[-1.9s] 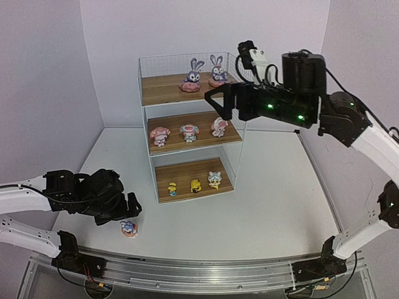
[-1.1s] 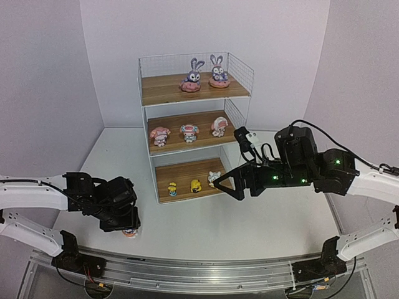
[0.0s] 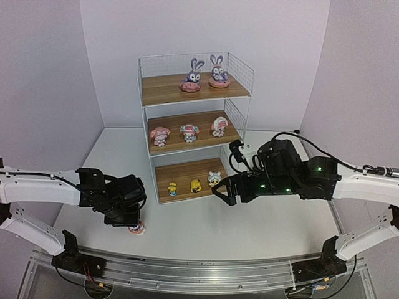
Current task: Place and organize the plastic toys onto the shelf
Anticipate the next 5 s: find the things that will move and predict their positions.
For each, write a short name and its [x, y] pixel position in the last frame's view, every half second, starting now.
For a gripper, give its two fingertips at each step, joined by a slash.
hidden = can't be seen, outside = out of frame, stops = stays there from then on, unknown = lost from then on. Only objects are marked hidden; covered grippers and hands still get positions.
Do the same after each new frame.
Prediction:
purple bunny figurine in sundae cup: [136, 226] [138, 226] [173, 230] [183, 226] [186, 213] [189, 201] [194, 181] [196, 173] [195, 173] [195, 172] [196, 159]
robot's left gripper: [128, 222]/[137, 221] [135, 220]/[136, 220] [169, 220]/[170, 221] [179, 216]/[180, 216] [179, 213]/[180, 214] [160, 182]/[177, 183] [171, 171]/[185, 168] [184, 168]/[197, 165] [189, 170]/[199, 168] stops
robot's right gripper: [213, 190]/[235, 181] [211, 196]/[231, 185] [200, 247]/[200, 224] [191, 244]/[188, 224] [189, 241]/[188, 231] [193, 216]/[197, 207] [194, 193]/[202, 185] [191, 191]/[200, 184] [192, 191]/[201, 184] [191, 189]/[199, 182] [187, 186]/[206, 173]

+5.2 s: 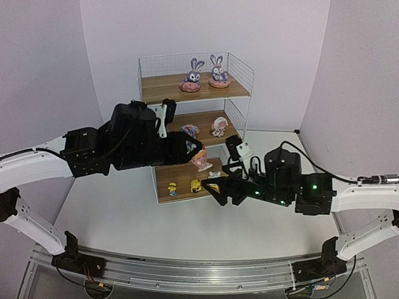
purple bunny figurine in sundae cup: [196, 150] [193, 104] [181, 71] [171, 70] [170, 74] [165, 75] [164, 75] [164, 74] stops
robot's left gripper: [189, 149]/[200, 147] [193, 88]/[206, 86] [170, 67]/[185, 67] [160, 67]/[176, 67] [165, 72]/[180, 74] [159, 72]/[173, 73] [155, 70]/[170, 72] [154, 73]/[168, 75] [153, 73]/[167, 75] [152, 73]/[172, 75] [151, 74]/[179, 76]
robot's right gripper: [203, 182]/[223, 169] [231, 181]/[250, 170] [228, 183]/[249, 173] [227, 184]/[249, 174] [227, 184]/[249, 174] [226, 185]/[249, 175] stops

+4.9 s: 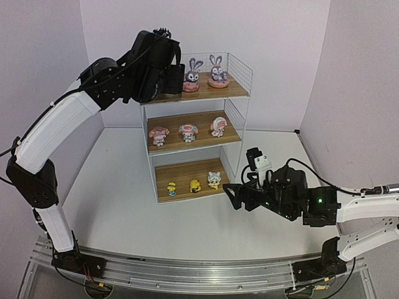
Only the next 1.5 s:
robot's left gripper: [152, 74]/[177, 76] [138, 66]/[170, 64] [111, 67]/[143, 58] [87, 160]/[114, 149]
robot's right gripper: [224, 186]/[247, 176] [223, 186]/[247, 176] [223, 185]/[247, 175] [253, 179]/[277, 181]

